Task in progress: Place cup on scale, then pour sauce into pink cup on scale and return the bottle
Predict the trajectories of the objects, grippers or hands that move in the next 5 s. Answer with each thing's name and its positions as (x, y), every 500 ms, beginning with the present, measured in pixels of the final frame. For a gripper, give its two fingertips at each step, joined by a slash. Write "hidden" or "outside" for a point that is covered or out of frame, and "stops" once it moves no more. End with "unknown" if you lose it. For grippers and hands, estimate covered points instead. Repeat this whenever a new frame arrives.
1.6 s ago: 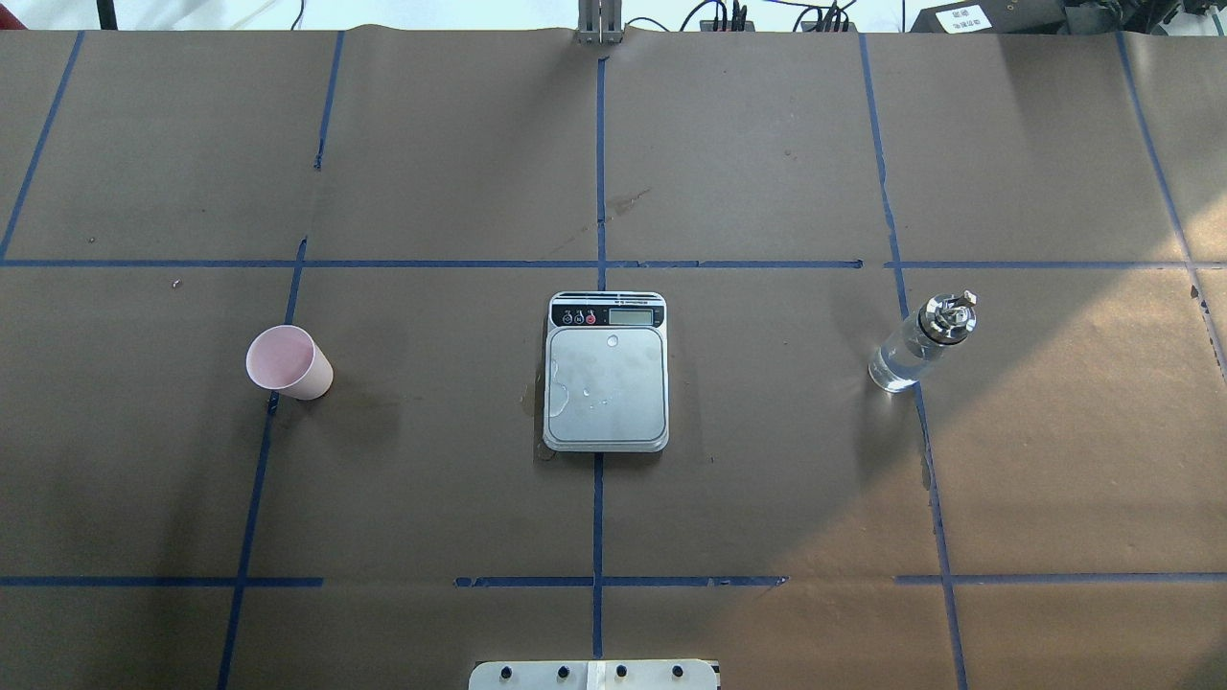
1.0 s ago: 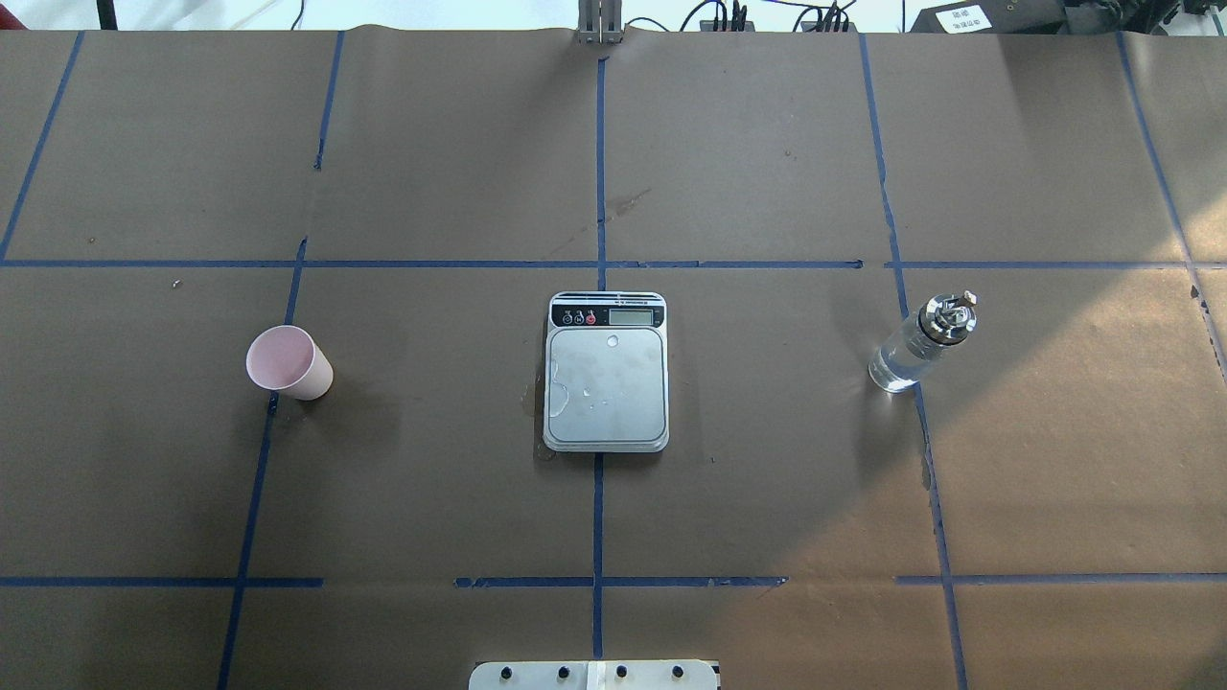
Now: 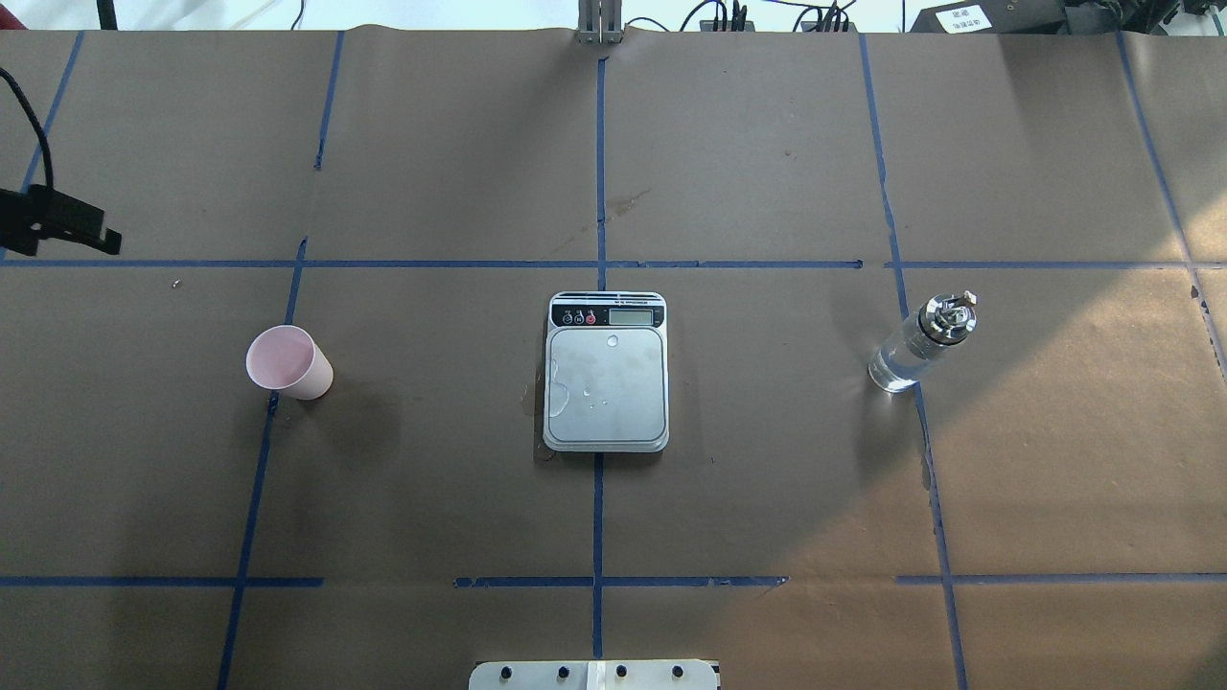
pink cup: (289, 362) (289, 362) (289, 362) (298, 358) (360, 331) (422, 303) (489, 317) (590, 356) (603, 371) stops
robot's left gripper: (43, 248)/(119, 248) (180, 356)/(251, 342) (218, 361)/(285, 348) (244, 373)/(287, 365) (277, 344)/(279, 344) (374, 303)/(377, 302) (522, 347)/(524, 346) (567, 371)/(568, 370) (571, 382)/(577, 380) (504, 344)/(574, 313) (326, 204)/(417, 189)
robot's right gripper: outside outside outside outside outside outside outside outside outside outside (1205, 268)/outside

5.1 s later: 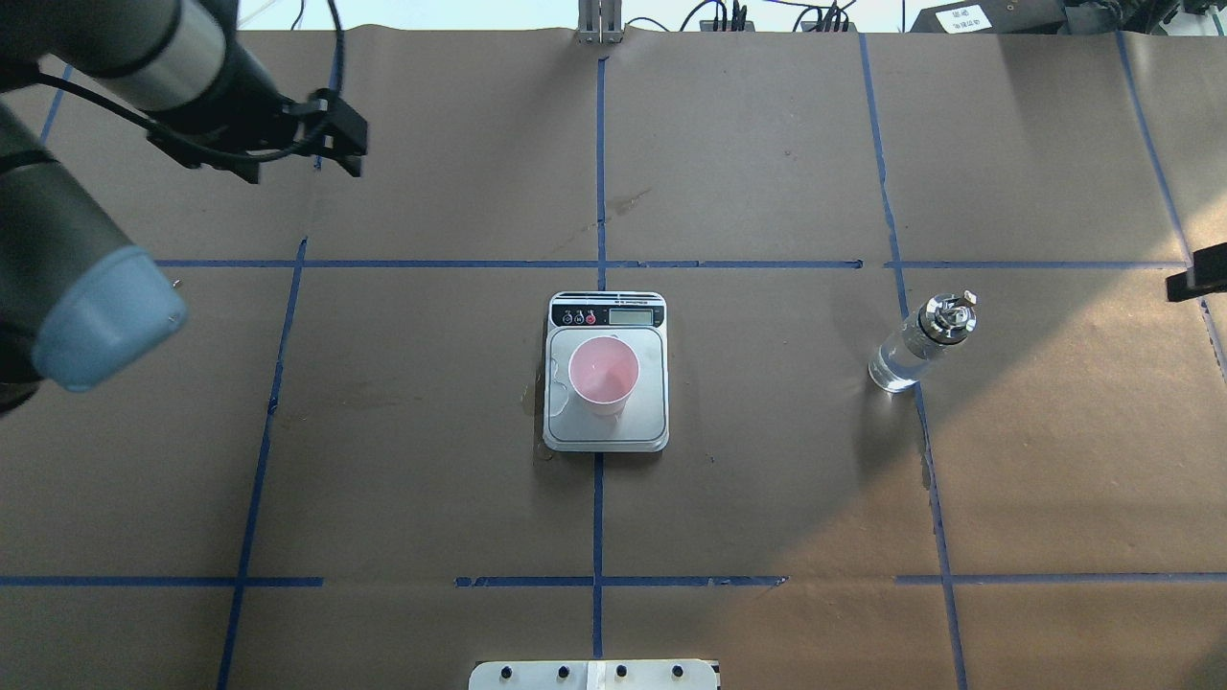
clear glass bottle with metal spout: (920, 345) (920, 345) (920, 345) (920, 345) (920, 345) (920, 345) (917, 337) (895, 303) (860, 272) (808, 266) (774, 281)
robot's left gripper: (259, 173)/(353, 169) (33, 107)/(127, 140) outside/(65, 150) outside/(59, 151) outside/(60, 151) outside/(61, 150) outside/(60, 150) outside/(35, 151) outside outside outside
robot's right gripper: (1169, 290)/outside (1018, 359)/(1106, 372) (944, 384)/(1027, 393) (905, 369)/(984, 375) (881, 362)/(958, 365) (881, 357)/(957, 359) (881, 338)/(949, 338) (866, 309)/(921, 300) (819, 276)/(873, 254) (792, 273)/(835, 238) (769, 297)/(789, 259)

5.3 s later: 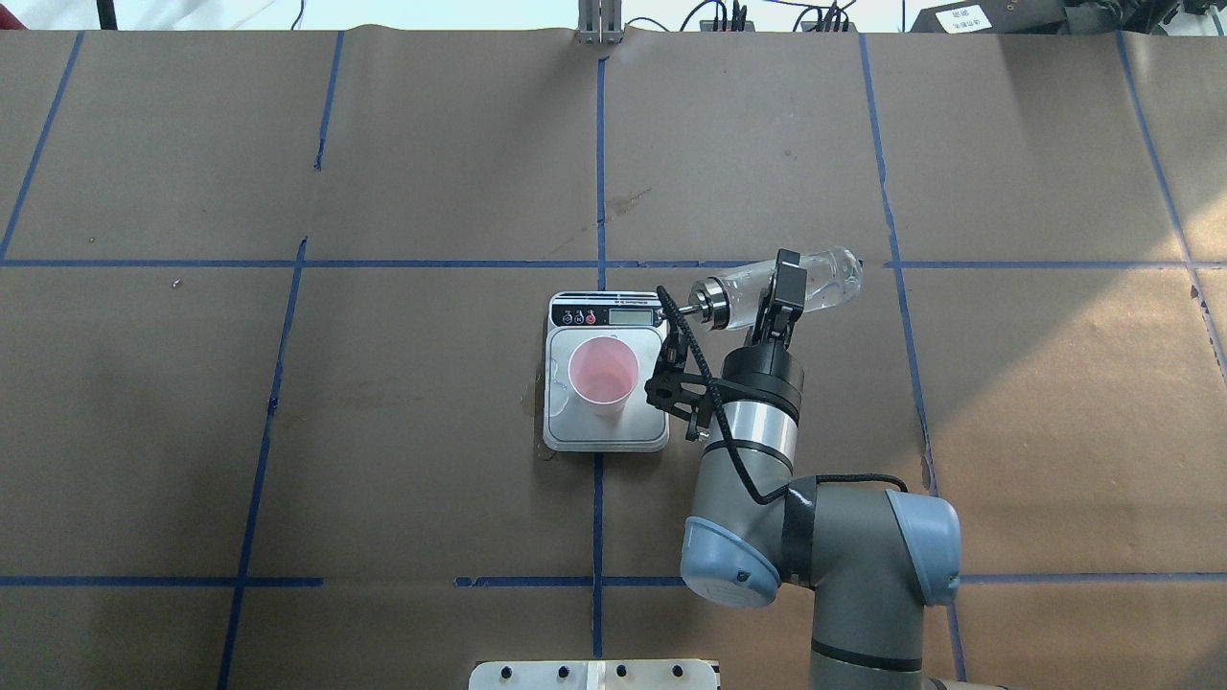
clear glass bottle with metal spout: (771, 289) (760, 292) (755, 282) (744, 295) (732, 320) (711, 332) (797, 298) (881, 269) (924, 286) (949, 306) (945, 318)
robot's right gripper: (769, 302)/(780, 266) (759, 298)/(759, 263) (758, 291)/(749, 256) (744, 301)/(744, 265) (728, 329)/(744, 294) (705, 341)/(743, 308) (745, 310)/(796, 288) (845, 272)/(899, 264) (899, 291)/(951, 290) (920, 304)/(972, 303) (910, 320)/(961, 319)

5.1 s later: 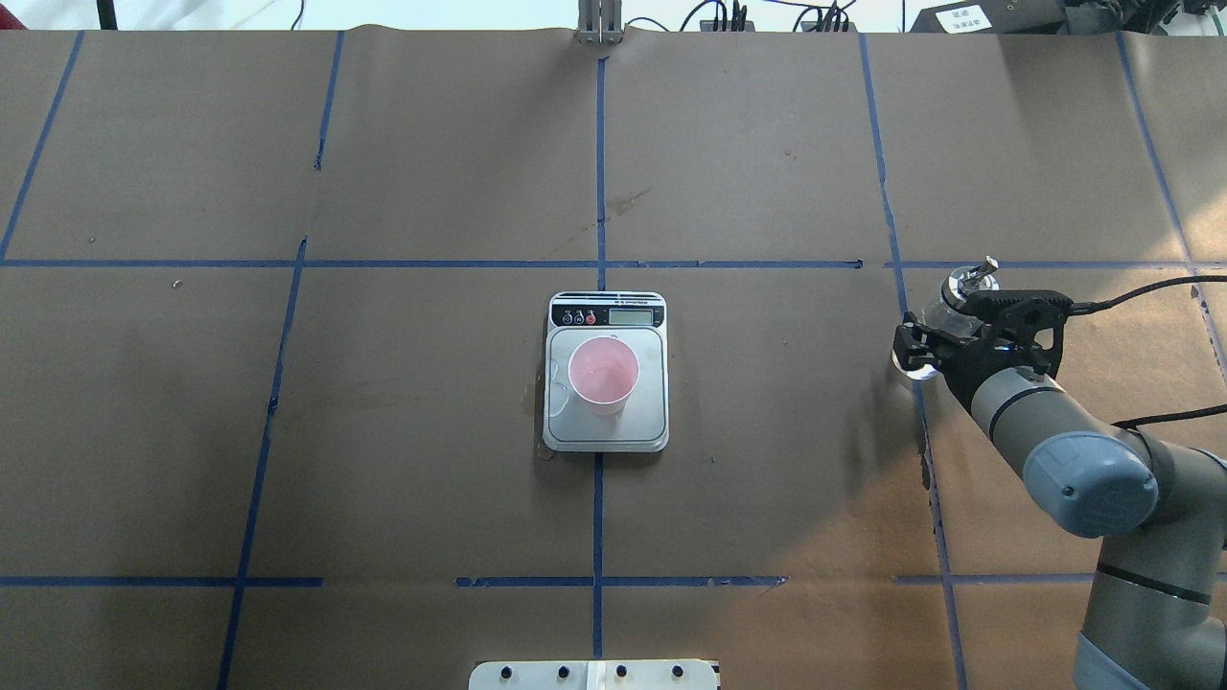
robot's right gripper: (908, 323)/(960, 322) (899, 340)/(972, 337) (926, 409)/(1008, 403) (1021, 441)/(1120, 421) (1209, 333)/outside outside outside outside outside outside outside

